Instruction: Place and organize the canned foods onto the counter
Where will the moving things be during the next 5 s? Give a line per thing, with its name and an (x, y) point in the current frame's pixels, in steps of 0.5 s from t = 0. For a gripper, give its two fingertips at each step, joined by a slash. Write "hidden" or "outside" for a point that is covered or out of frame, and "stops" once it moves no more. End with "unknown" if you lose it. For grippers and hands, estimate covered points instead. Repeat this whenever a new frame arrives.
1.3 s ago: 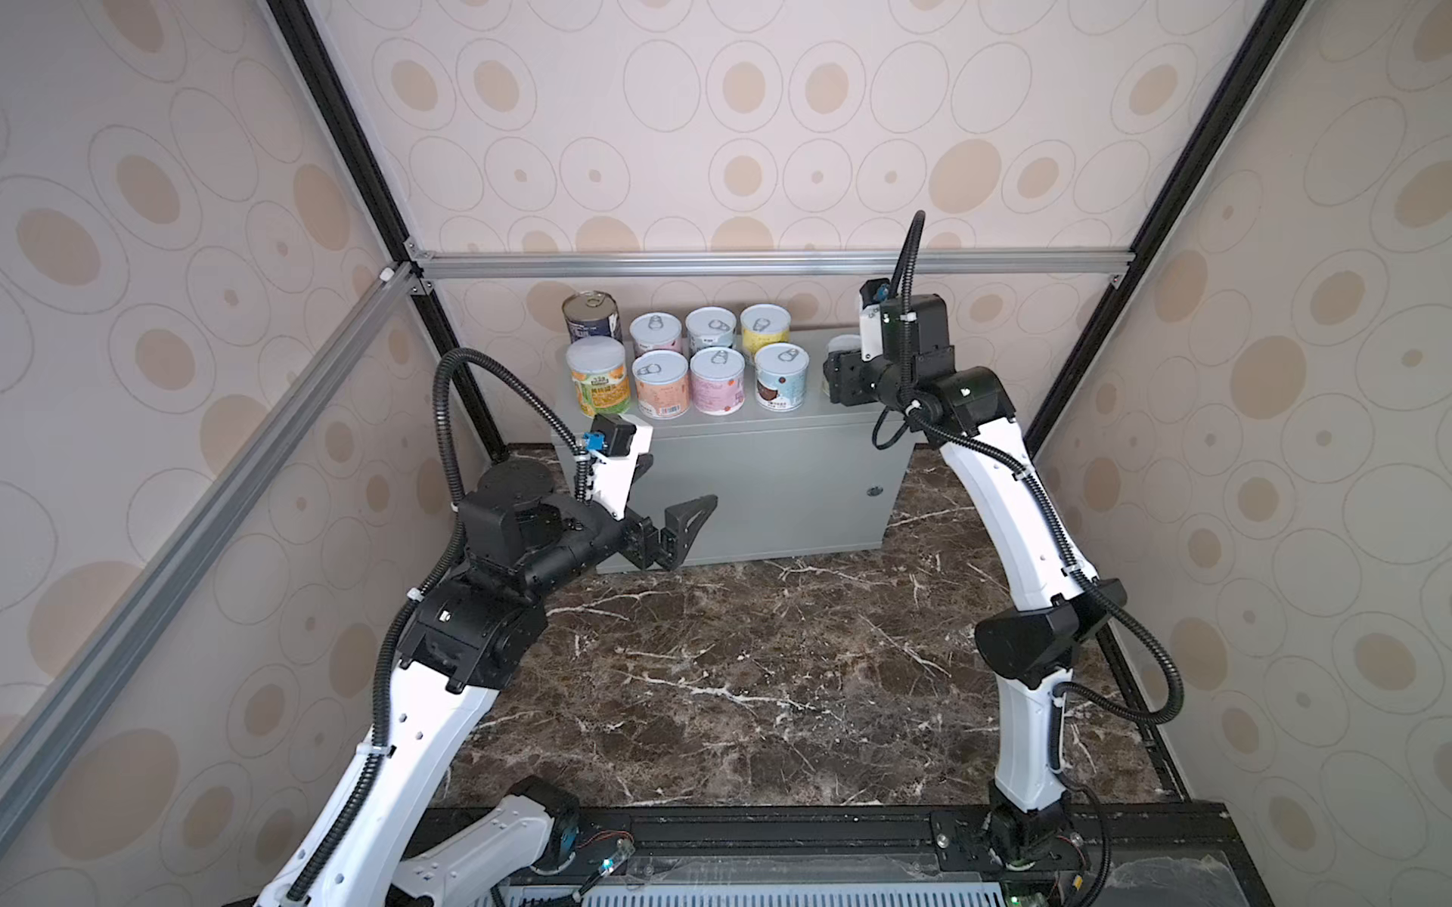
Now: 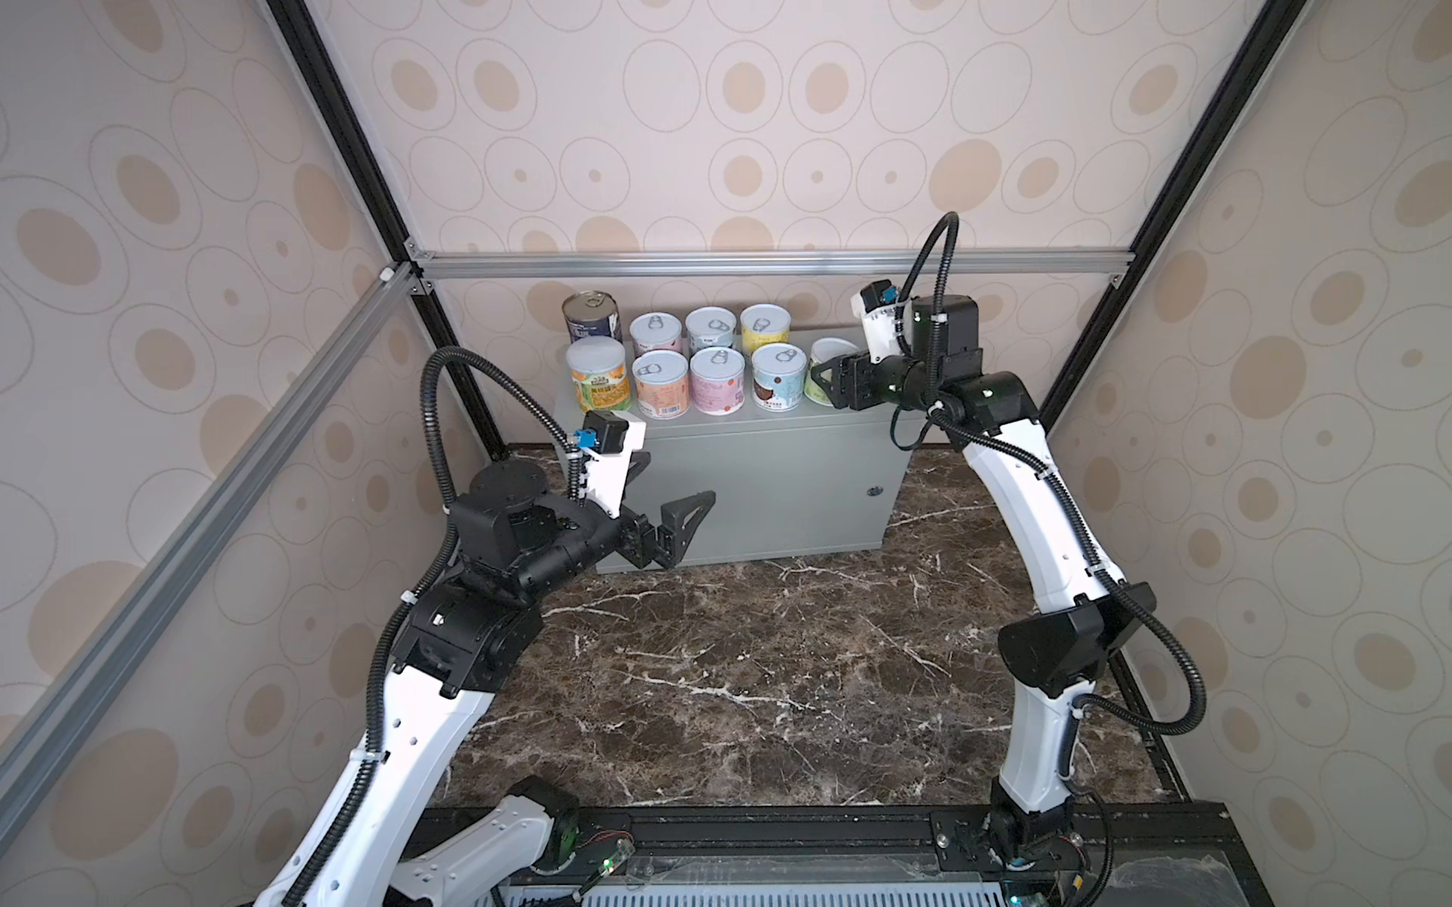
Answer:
robot's left gripper: (650, 459)/(711, 497) (650, 458)/(711, 496) (643, 457)/(706, 495) (643, 457)/(705, 495) (641, 456)/(704, 494) (639, 456)/(703, 494) (641, 457)/(704, 495) (592, 468)/(666, 489) (501, 528)/(581, 513) (486, 562)/(554, 538) (499, 582)/(560, 562)
robot's right gripper: (813, 370)/(851, 358) (817, 367)/(857, 355) (813, 354)/(852, 342) (806, 352)/(849, 339) (801, 362)/(846, 349) (801, 359)/(851, 345) (834, 311)/(898, 292) (930, 382)/(1011, 371) (962, 544)/(1036, 549) (950, 586)/(1014, 592) (948, 570)/(1009, 578)

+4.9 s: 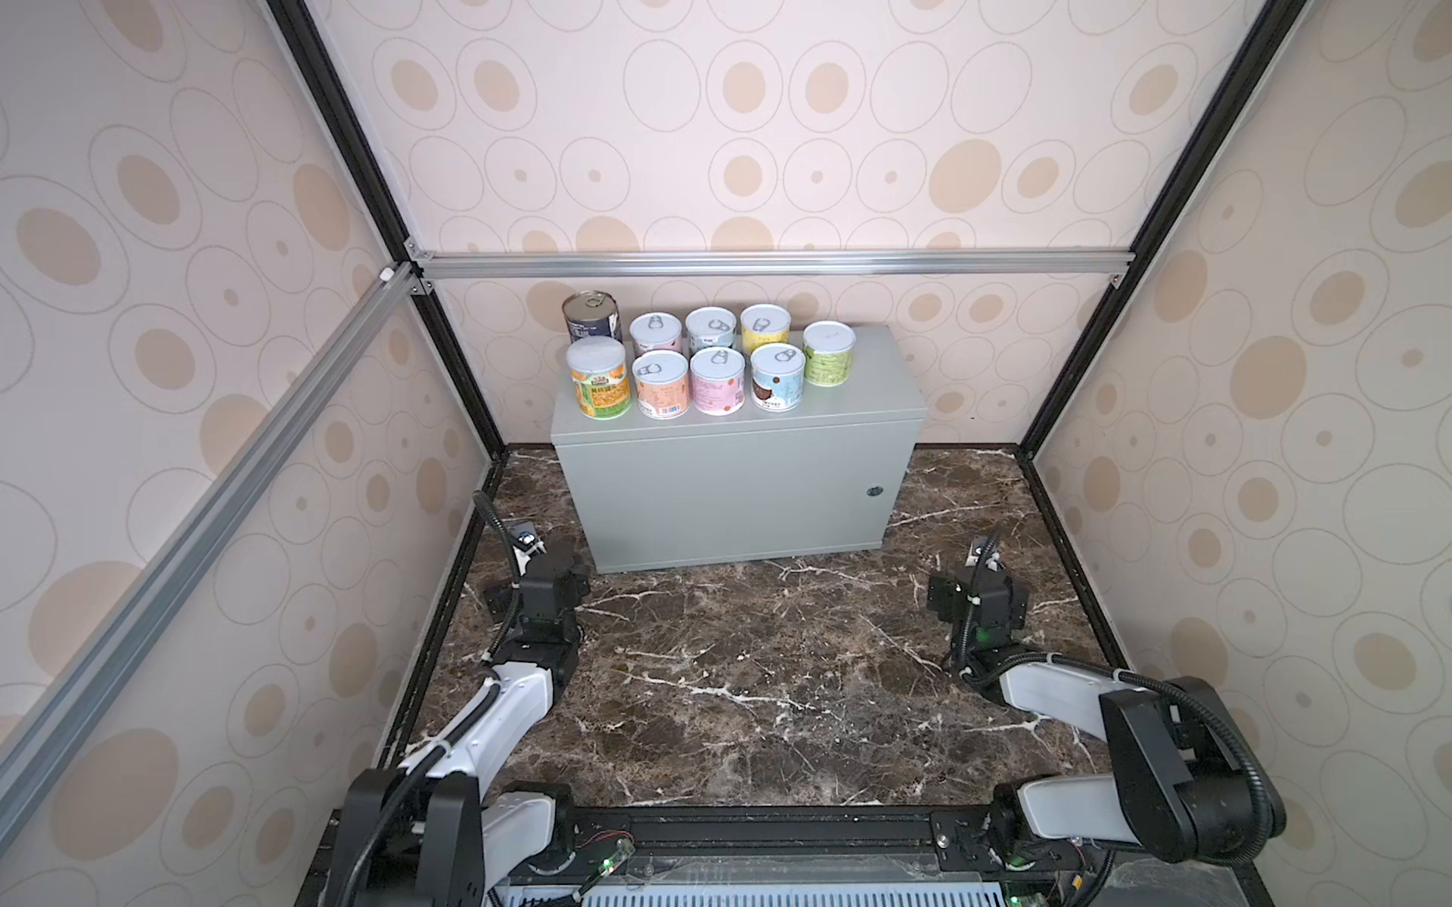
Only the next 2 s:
robot's left gripper: (494, 577)/(556, 555) (506, 588)/(565, 569) (526, 582)/(586, 569) stops

